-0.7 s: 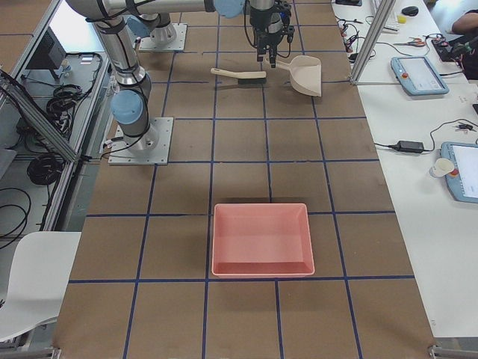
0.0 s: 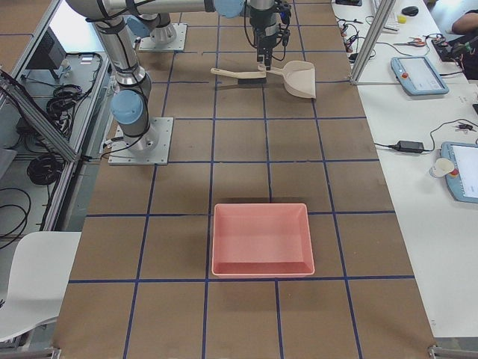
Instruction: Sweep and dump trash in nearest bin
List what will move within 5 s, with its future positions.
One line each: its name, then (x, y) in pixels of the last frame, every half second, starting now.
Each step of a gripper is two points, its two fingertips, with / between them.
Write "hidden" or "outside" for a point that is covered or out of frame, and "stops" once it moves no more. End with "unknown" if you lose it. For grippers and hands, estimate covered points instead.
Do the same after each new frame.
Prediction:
robot's left gripper: (268, 66)/(268, 71) (276, 50)/(275, 60) (277, 27)/(276, 37) outside/(272, 8) outside stops

